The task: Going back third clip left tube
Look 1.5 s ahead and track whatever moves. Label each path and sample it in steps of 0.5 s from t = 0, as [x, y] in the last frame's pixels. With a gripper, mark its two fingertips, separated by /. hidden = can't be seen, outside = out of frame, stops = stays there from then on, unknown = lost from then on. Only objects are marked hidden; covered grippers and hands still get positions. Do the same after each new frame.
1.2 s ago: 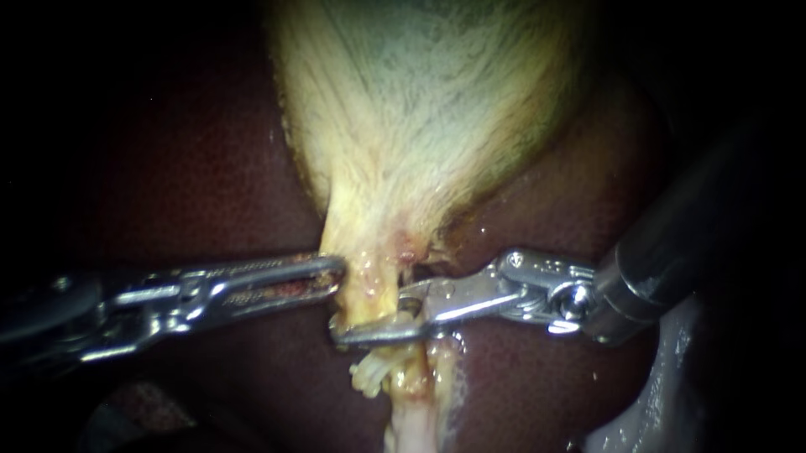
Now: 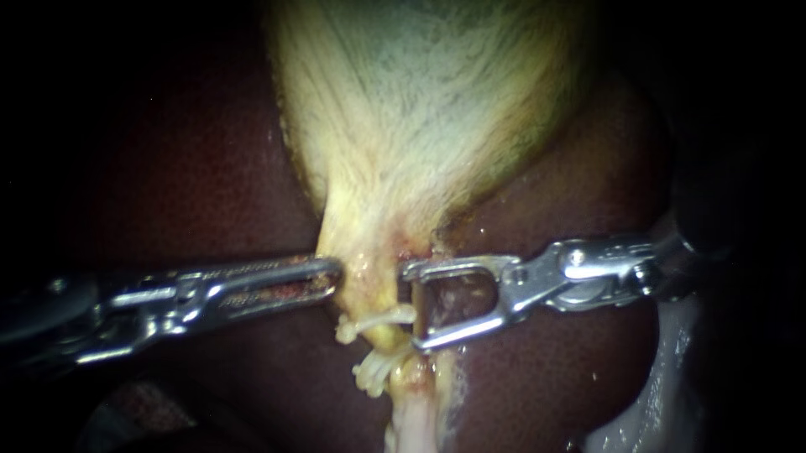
white surgical clip: [375, 322] [379, 320] [395, 315] [409, 313]
yellowish gallbladder duct: [370, 298] [375, 297] [394, 294] [412, 293]
left gripper: [343, 266]/[339, 278] [348, 263]/[344, 276] [375, 259]/[370, 272] [401, 258]/[394, 271]
right gripper: [402, 268]/[416, 346] [457, 249]/[469, 329] [468, 242]/[478, 326] [469, 244]/[479, 327]

